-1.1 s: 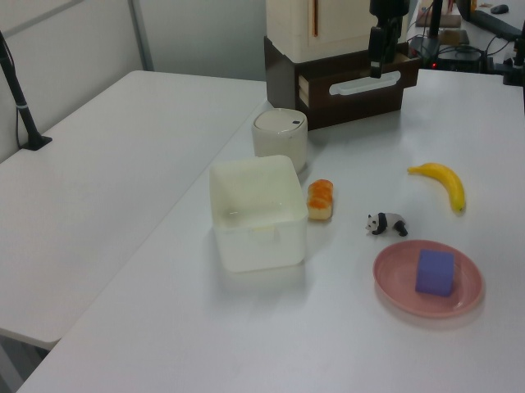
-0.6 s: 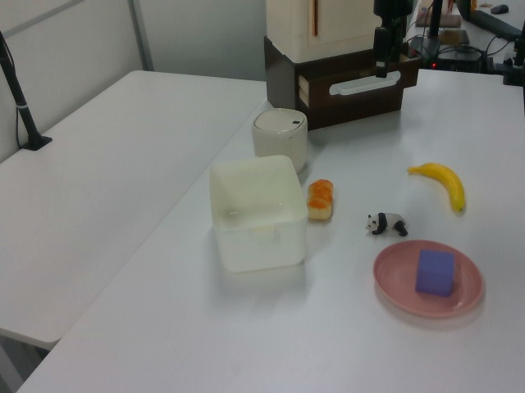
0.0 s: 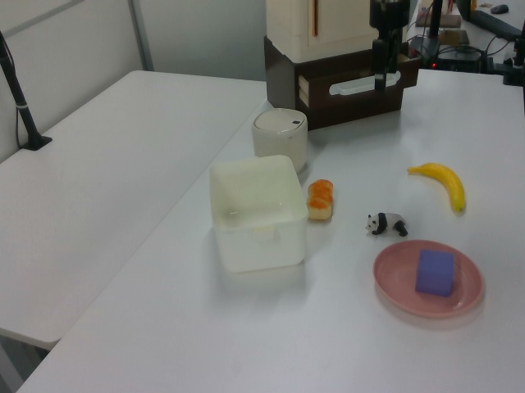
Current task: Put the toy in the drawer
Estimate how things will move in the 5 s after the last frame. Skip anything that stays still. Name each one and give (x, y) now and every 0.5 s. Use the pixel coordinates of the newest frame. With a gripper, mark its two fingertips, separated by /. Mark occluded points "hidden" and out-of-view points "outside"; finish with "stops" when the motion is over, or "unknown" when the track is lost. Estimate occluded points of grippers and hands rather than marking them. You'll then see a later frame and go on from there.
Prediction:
black and white panda toy: (387, 223) (387, 223) (387, 223) (387, 223) (384, 218) (365, 173) (354, 110) (348, 56) (338, 63) hidden hidden
gripper: (391, 73)/(380, 88) (388, 111)/(383, 129) (375, 163)/(371, 182) (383, 199)/(385, 222) (384, 217)/(385, 228) (364, 168)/(365, 179) (354, 104)/(355, 114) (345, 52)/(347, 63) (345, 43)/(350, 58) (341, 44)/(345, 61) (331, 71)/(325, 88)

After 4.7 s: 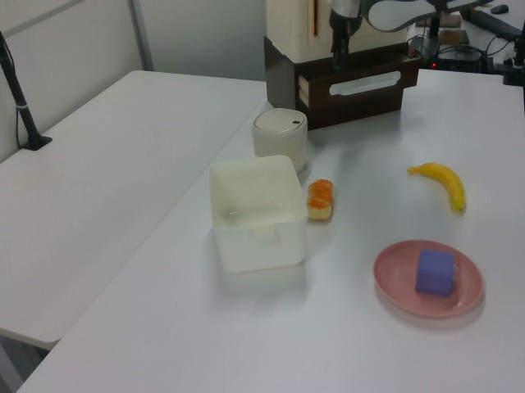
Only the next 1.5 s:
gripper: (335, 52)/(335, 70) (344, 71)/(335, 88) (368, 63)/(355, 81) (389, 58)/(376, 74)

